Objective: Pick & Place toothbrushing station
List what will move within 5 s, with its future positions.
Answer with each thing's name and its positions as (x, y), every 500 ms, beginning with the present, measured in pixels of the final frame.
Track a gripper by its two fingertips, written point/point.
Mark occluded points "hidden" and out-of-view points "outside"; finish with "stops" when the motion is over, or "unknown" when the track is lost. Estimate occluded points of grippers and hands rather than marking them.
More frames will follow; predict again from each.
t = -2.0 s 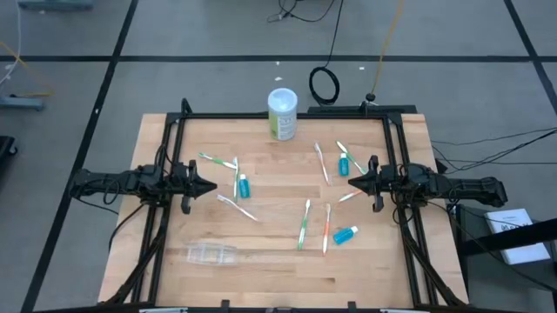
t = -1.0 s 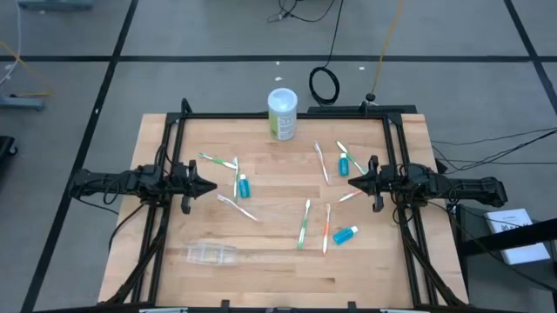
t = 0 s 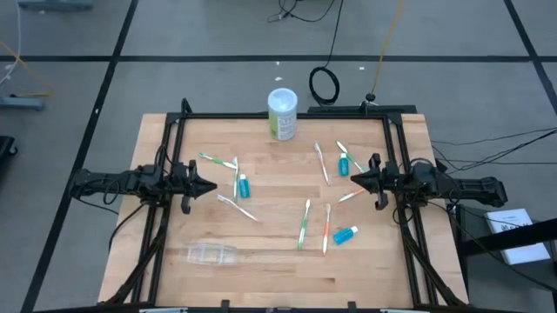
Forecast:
green and white toothbrush: (352, 158) (352, 158) (352, 158) (352, 158) (352, 158) (351, 158) (351, 158) (346, 154) (341, 150) (325, 151) (317, 157)
robot's right gripper: (350, 180)/(350, 180) (351, 179)/(351, 178) (343, 180)/(343, 180) (335, 176)/(337, 172) (354, 164)/(361, 158) (362, 170)/(369, 166) (361, 172)/(367, 168) (364, 171)/(365, 170) (357, 165)/(358, 164) (335, 162)/(336, 161) (331, 162)/(331, 161)

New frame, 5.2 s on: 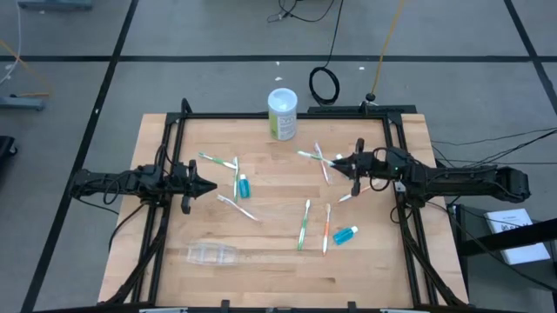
green and white toothbrush: (318, 158) (315, 163) (312, 164) (310, 165) (310, 165) (307, 171) (304, 182) (303, 185) (303, 185) (302, 178) (305, 162)
robot's left gripper: (217, 186)/(217, 187) (209, 163)/(209, 165) (209, 149)/(209, 150) (224, 152)/(226, 156) (262, 157)/(266, 171) (280, 157)/(284, 170) (292, 179)/(293, 191) (293, 180)/(294, 191) (292, 185)/(293, 189) (292, 177)/(292, 179) (293, 155)/(293, 157)
robot's right gripper: (331, 164)/(331, 163) (330, 167)/(330, 165) (325, 168)/(325, 167) (325, 168)/(325, 166) (325, 168)/(325, 166) (324, 176)/(324, 175) (322, 189)/(322, 188) (321, 190)/(321, 188) (321, 190)/(321, 188) (321, 189)/(321, 187) (319, 180)/(320, 175)

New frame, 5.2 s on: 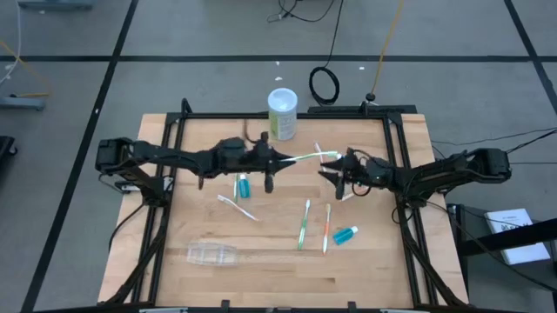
green and white toothbrush: (309, 156) (305, 156) (308, 157) (310, 158) (309, 161) (307, 166) (305, 171) (305, 173) (305, 173) (290, 175) (252, 191)
robot's left gripper: (293, 158)/(293, 159) (293, 162)/(294, 163) (296, 161)/(296, 163) (296, 162)/(296, 163) (293, 168)/(294, 173) (291, 171)/(294, 181) (303, 167)/(305, 177) (311, 171)/(312, 180) (311, 169)/(311, 174) (301, 165)/(301, 166) (258, 191)/(258, 192)
robot's right gripper: (318, 169)/(320, 162) (321, 157)/(322, 149) (322, 157)/(323, 149) (324, 154)/(324, 153) (319, 156)/(319, 155) (306, 168)/(306, 168) (306, 169)/(306, 169) (306, 170)/(306, 170) (306, 171)/(306, 170) (309, 172)/(309, 167) (312, 171)/(312, 165)

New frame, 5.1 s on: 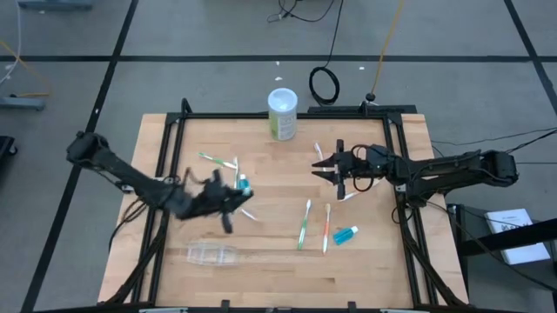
green and white toothbrush: (241, 197) (205, 221) (188, 241) (190, 244) (191, 246) (192, 247) (193, 249) (192, 251) (190, 255) (193, 250) (196, 245)
robot's left gripper: (248, 196)/(248, 197) (215, 217)/(215, 218) (199, 237)/(199, 238) (200, 237)/(201, 240) (201, 238)/(201, 242) (202, 235)/(203, 243) (202, 234)/(203, 245) (201, 238)/(201, 249) (197, 245)/(196, 257) (201, 242)/(200, 253) (207, 236)/(206, 246)

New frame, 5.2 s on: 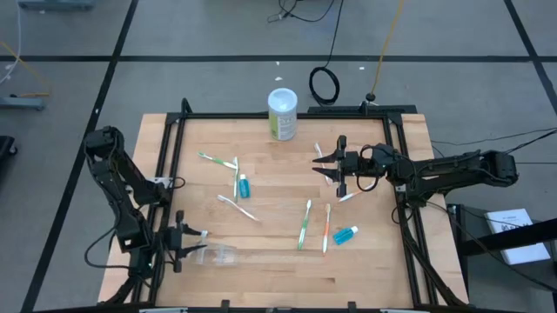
robot's left gripper: (207, 236)/(207, 247) (206, 242)/(205, 252) (204, 237)/(203, 246) (199, 233)/(198, 243) (198, 225)/(196, 235) (194, 187)/(196, 196) (200, 155)/(207, 160) (225, 152)/(232, 156) (227, 144)/(234, 148) (227, 142)/(234, 147) (225, 137)/(233, 142)
robot's right gripper: (313, 166)/(313, 161) (313, 166)/(313, 161) (313, 166)/(313, 161) (313, 167)/(313, 161) (313, 167)/(313, 161) (313, 168)/(313, 162) (313, 165)/(313, 159) (313, 168)/(313, 162) (327, 185)/(328, 179) (367, 185)/(372, 182) (370, 188)/(373, 186)

